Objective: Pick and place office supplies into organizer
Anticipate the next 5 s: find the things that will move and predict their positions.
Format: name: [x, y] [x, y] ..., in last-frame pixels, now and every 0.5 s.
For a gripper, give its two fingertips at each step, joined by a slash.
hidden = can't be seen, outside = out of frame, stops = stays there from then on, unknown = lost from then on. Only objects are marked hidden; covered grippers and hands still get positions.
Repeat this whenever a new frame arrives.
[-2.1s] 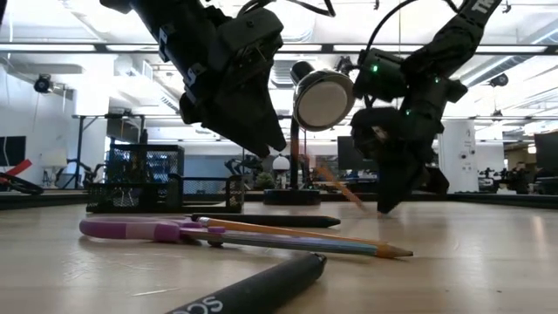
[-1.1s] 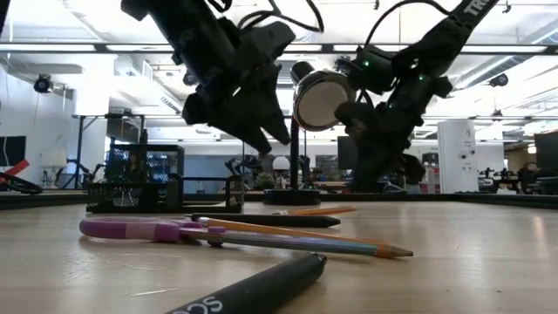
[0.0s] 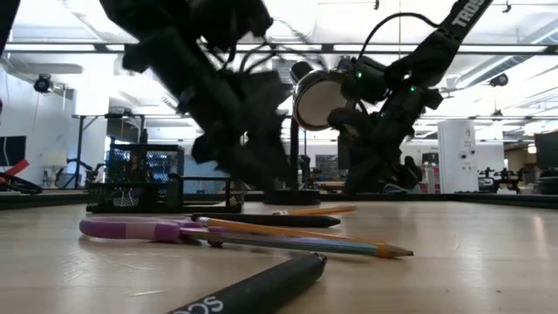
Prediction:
orange pencil: [315, 211] [315, 211] [316, 211] [323, 211] [355, 210] [357, 210] stops
robot's left gripper: [275, 197]/[294, 192] [279, 211]/[299, 208] [278, 218]/[298, 215] [283, 219]/[304, 216] [289, 214]/[310, 209] [312, 209]/[332, 204] [315, 211]/[335, 206] [316, 211]/[332, 207] [316, 210]/[327, 209] [310, 213]/[321, 212] [310, 213]/[320, 213]
robot's right gripper: [344, 197]/[344, 197] [346, 199]/[347, 199] [356, 205]/[356, 206] [352, 204]/[353, 205] [353, 212]/[353, 212] [385, 199]/[385, 199] [388, 197]/[388, 197] [404, 195]/[404, 196] [406, 204]/[406, 205] [397, 204]/[397, 204] [403, 207]/[403, 208]

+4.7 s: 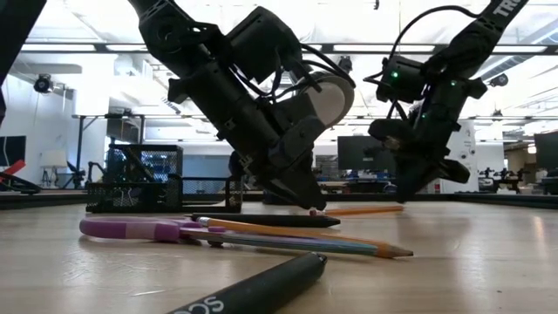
orange pencil: [357, 210] [362, 210] [378, 212] [384, 212] stops
robot's left gripper: [310, 213]/[320, 213] [310, 212]/[321, 212] [313, 210]/[324, 209] [336, 192]/[348, 187] [338, 181]/[351, 176] [350, 194]/[367, 191] [349, 206]/[367, 204] [346, 212]/[363, 211] [351, 210]/[368, 208] [356, 218]/[374, 216] [356, 218]/[374, 217]
robot's right gripper: [398, 204]/[398, 204] [403, 208]/[403, 208] [393, 201]/[394, 201] [408, 208]/[408, 208] [408, 208]/[408, 208] [412, 210]/[413, 210] [420, 211]/[420, 212] [419, 211]/[420, 211] [412, 200]/[413, 200] [422, 204]/[422, 204] [420, 204]/[420, 204]

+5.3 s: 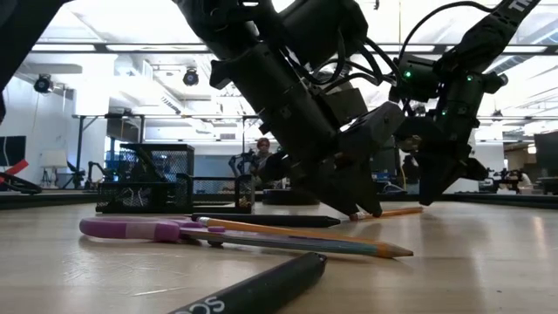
orange pencil: [388, 213] [391, 213] [395, 212] [391, 211] [385, 209] [377, 208] [369, 208] [369, 208] [369, 208] [372, 202] [381, 184]
robot's left gripper: [356, 218]/[374, 216] [362, 213]/[379, 210] [363, 212]/[381, 209] [362, 213]/[380, 210] [364, 212]/[382, 209] [348, 212]/[364, 211] [345, 192]/[359, 191] [325, 151]/[335, 149] [285, 138]/[295, 136] [278, 140]/[288, 139] [276, 142]/[285, 141]
robot's right gripper: [423, 206]/[424, 207] [421, 206]/[421, 206] [423, 210]/[423, 211] [411, 212]/[412, 212] [413, 213]/[413, 214] [408, 211]/[408, 211] [402, 204]/[402, 204] [416, 205]/[418, 207] [406, 226]/[407, 225] [406, 225]/[406, 225] [426, 194]/[425, 194]

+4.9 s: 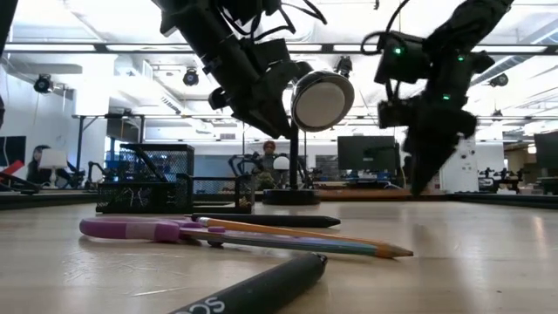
orange pencil: [378, 192] [391, 154] [347, 98] [314, 89] [282, 79] [242, 94] [211, 109] [210, 124] [210, 135] [208, 138] [212, 164]
robot's left gripper: [277, 141]/[286, 141] [276, 132]/[285, 131] [244, 97]/[253, 94] [195, 75]/[205, 68] [146, 61]/[155, 52] [47, 39]/[52, 20] outside outside outside outside outside
robot's right gripper: [416, 197]/[416, 197] [426, 159]/[426, 159] [384, 104]/[384, 105] [351, 79]/[351, 79] [319, 82]/[319, 82] [282, 84]/[282, 84] [243, 100]/[243, 100] [248, 107]/[248, 107] [242, 115]/[241, 115] [243, 108]/[242, 108] [236, 91]/[236, 90]

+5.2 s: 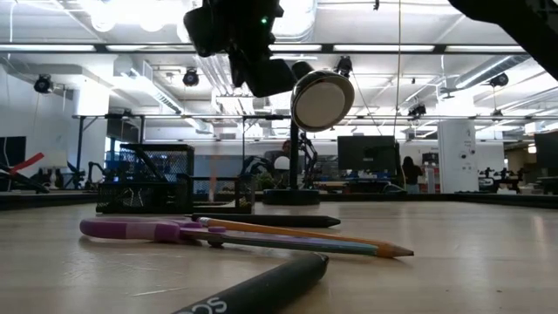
orange pencil: [214, 174] [264, 199] [346, 207] [389, 208] [398, 208] [402, 208] [405, 208] [378, 188] [351, 168] [311, 140] [265, 207]
black desk lamp: [309, 129] [309, 129] [315, 136] [341, 157] [361, 166] [378, 171] [396, 177] stops
robot's right gripper: [237, 84]/[237, 84] [271, 86]/[271, 86] [297, 115]/[301, 115] [376, 177]/[389, 172] [365, 166]/[381, 166] [383, 173]/[400, 171] [405, 215]/[424, 212] [419, 226]/[421, 225] [368, 194]/[369, 194] [338, 131]/[338, 130] [295, 122]/[295, 122]

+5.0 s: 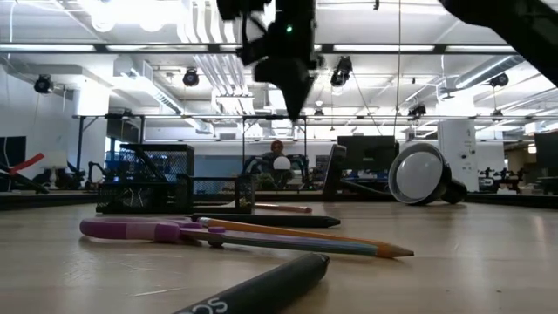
orange pencil: [265, 207] [265, 207] [268, 207] [270, 207] [268, 184] [262, 126] [246, 100] [230, 109] [216, 118] [205, 125] [198, 128]
robot's right gripper: [295, 122]/[295, 122] [299, 184]/[307, 184] [291, 215]/[302, 214] [307, 226]/[307, 225] [301, 192]/[302, 192] [297, 130]/[297, 130] [287, 94]/[287, 94] [260, 88]/[260, 88] [255, 108]/[254, 107] [247, 109]/[246, 109] [235, 112]/[234, 111]

